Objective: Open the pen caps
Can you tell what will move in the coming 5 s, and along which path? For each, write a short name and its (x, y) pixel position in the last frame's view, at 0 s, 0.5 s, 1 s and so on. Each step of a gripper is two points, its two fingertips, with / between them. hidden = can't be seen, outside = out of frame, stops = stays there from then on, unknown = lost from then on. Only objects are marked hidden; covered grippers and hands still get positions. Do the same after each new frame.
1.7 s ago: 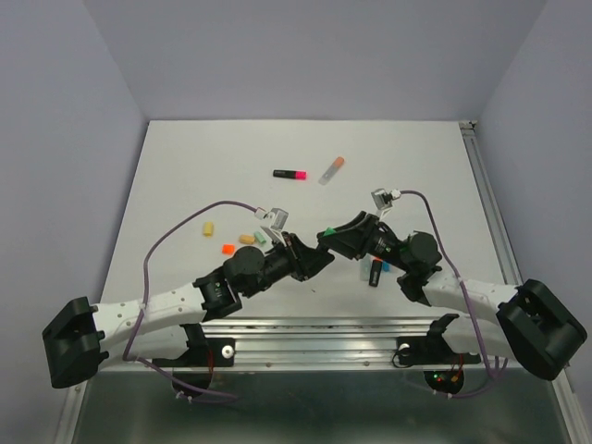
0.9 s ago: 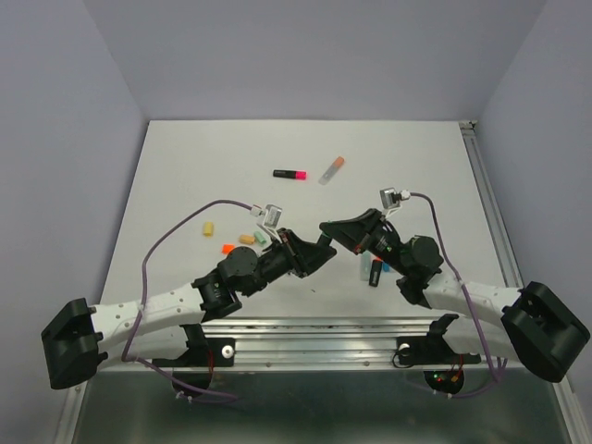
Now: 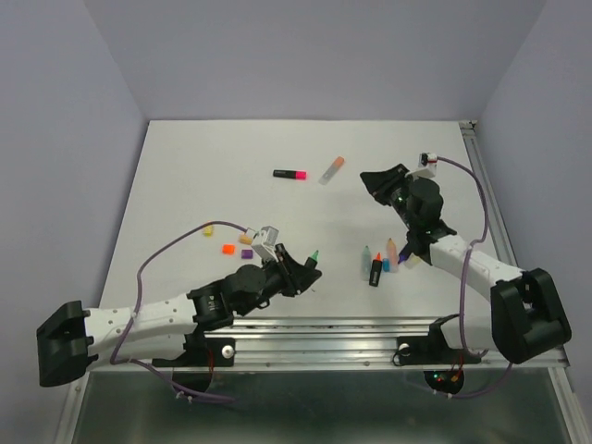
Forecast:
black highlighter with green tip: (310, 265) hidden (270, 268) stops
robot's left gripper: (316, 269)/(319, 270) (274, 253)/(278, 251) (273, 263)/(277, 261) (265, 265)/(286, 256) (283, 223)/(312, 220) (281, 135)/(306, 144) (283, 158)/(303, 171) (281, 167)/(299, 180) (279, 167)/(296, 182) (283, 172)/(293, 181) (286, 176)/(292, 181)
robot's right gripper: (364, 173)/(366, 175) (392, 240)/(395, 243) (400, 259)/(403, 262) (398, 251)/(413, 264) (393, 241)/(416, 259) (386, 238)/(409, 255) stops

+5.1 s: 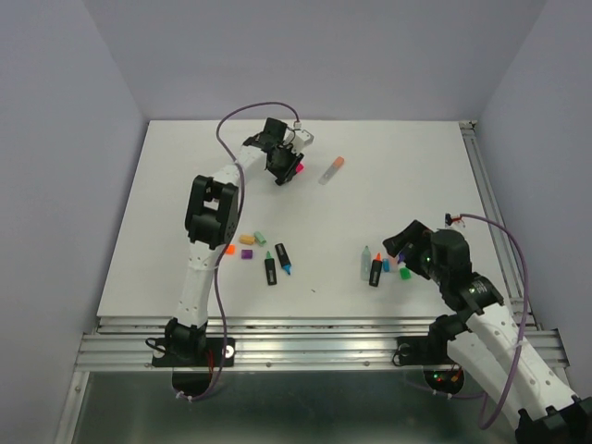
black highlighter with pink tip: (289, 174) (286, 167) (326, 238) (332, 255) (331, 254) (332, 254) (334, 256) (350, 235) (375, 194) (366, 225) (363, 238)
pink cap: (299, 167) (290, 156) (330, 226) (337, 242) hidden hidden hidden hidden hidden (365, 221) (367, 221)
robot's left gripper: (285, 175)/(291, 180) (281, 171)/(289, 174) (320, 252)/(328, 255) (329, 254)/(338, 257) (330, 251)/(339, 255) (331, 253)/(339, 256) (331, 256)/(340, 259) (338, 262)/(347, 264) (334, 324)/(334, 324) (320, 263)/(347, 273) (347, 239)/(367, 254)
robot's right gripper: (385, 240)/(408, 255) (373, 238)/(393, 247) (357, 235)/(374, 240) (325, 231)/(344, 234) (323, 232)/(338, 235) (328, 231)/(336, 233) (329, 231)/(333, 232) (336, 226)/(340, 227) (378, 150)/(382, 152) (358, 197)/(360, 198) (351, 207)/(352, 208)

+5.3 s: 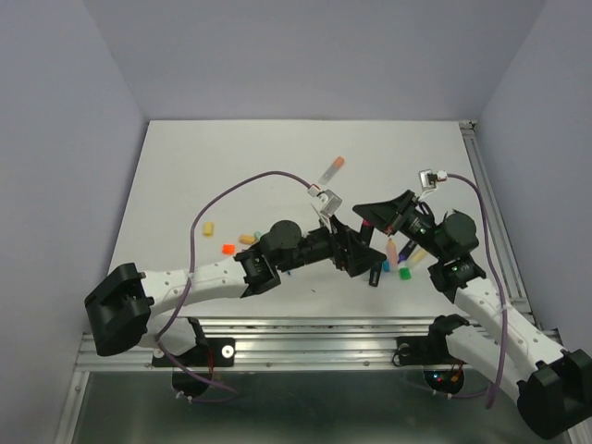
black highlighter with pink tip: (365, 238) (368, 242) (355, 263) (339, 269) (327, 258) hidden hidden (260, 263) (263, 262) hidden hidden
pink cap: (368, 222) (371, 228) (369, 188) (372, 175) (383, 213) (386, 248) (344, 248) (293, 237) (273, 233) stops
robot's left gripper: (370, 238)/(386, 254) (377, 240)/(382, 244) (365, 240)/(368, 242) (349, 292)/(351, 294) (297, 251)/(302, 250) (276, 259)/(281, 257) (276, 259)/(281, 258) (266, 267)/(271, 265) (267, 266)/(271, 264) (292, 268)/(297, 267) (353, 261)/(358, 261)
robot's right gripper: (352, 208)/(353, 208) (355, 210)/(355, 210) (346, 207)/(346, 206) (369, 135)/(372, 136) (378, 224)/(381, 226) (381, 235)/(384, 236) (339, 254)/(342, 255) (276, 225)/(280, 225) (267, 223)/(280, 224) (332, 194)/(360, 208) (381, 223)/(406, 243)

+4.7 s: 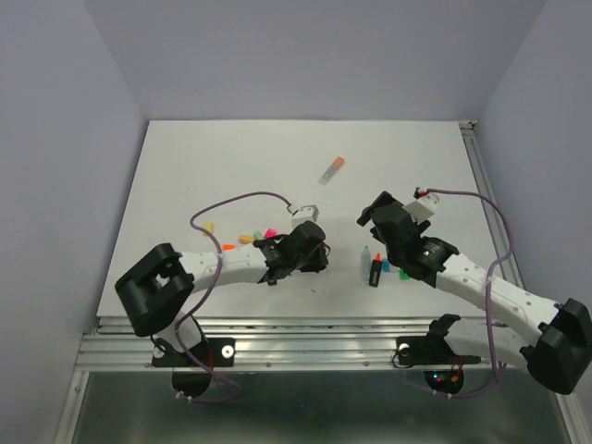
translucent grey highlighter with peach tip: (330, 172) (330, 172) (330, 172) (330, 172) (332, 172) (332, 172) (331, 172) (330, 174) (330, 197) (317, 248) (313, 259)
peach cap: (339, 162) (339, 162) (339, 162) (339, 162) hidden (338, 164) hidden hidden (327, 191) (307, 234) (302, 247)
robot's left gripper: (322, 261)/(327, 260) (358, 265)/(367, 267) (349, 263)/(373, 267) (287, 247)/(316, 245) (267, 255)/(295, 251) (271, 256)/(298, 252) (271, 256)/(298, 252) (270, 256)/(296, 252) (264, 255)/(290, 249) (272, 247)/(297, 240) (291, 244)/(305, 239)
robot's right gripper: (365, 209)/(391, 226) (386, 223)/(411, 243) (380, 216)/(407, 233) (342, 176)/(369, 188) (327, 158)/(350, 168) (331, 153)/(348, 160) (328, 158)/(346, 164) (327, 170)/(338, 173) (329, 190)/(336, 190) (305, 249)/(309, 244) (302, 255)/(306, 249)

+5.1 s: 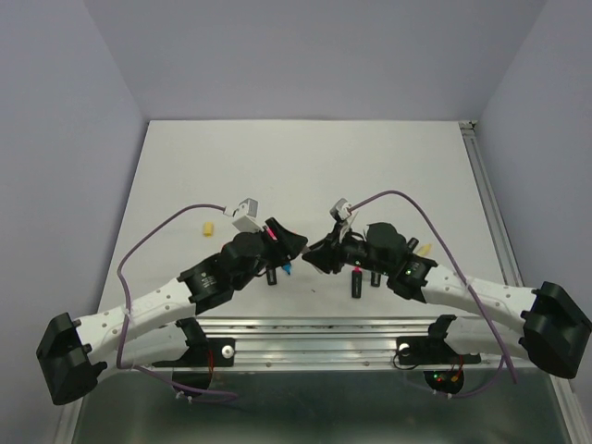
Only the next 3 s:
translucent grey highlighter with peach tip: (313, 259) (310, 262) (308, 298) (328, 315) (359, 269) stops
peach cap: (302, 247) (300, 250) hidden hidden hidden (257, 252) (257, 250)
purple cap: hidden hidden hidden (247, 253) (246, 253) hidden (235, 253)
robot's left gripper: (292, 243)/(306, 238) (298, 241)/(303, 239) (265, 221)/(271, 217) (249, 219)/(255, 215) (246, 239)/(252, 235) (239, 248)/(257, 238) (228, 233)/(254, 218)
robot's right gripper: (301, 257)/(305, 251) (299, 261)/(302, 256) (300, 330)/(303, 324) (319, 313)/(325, 309) (356, 263)/(363, 264) (356, 259)/(371, 262) (354, 243)/(384, 250)

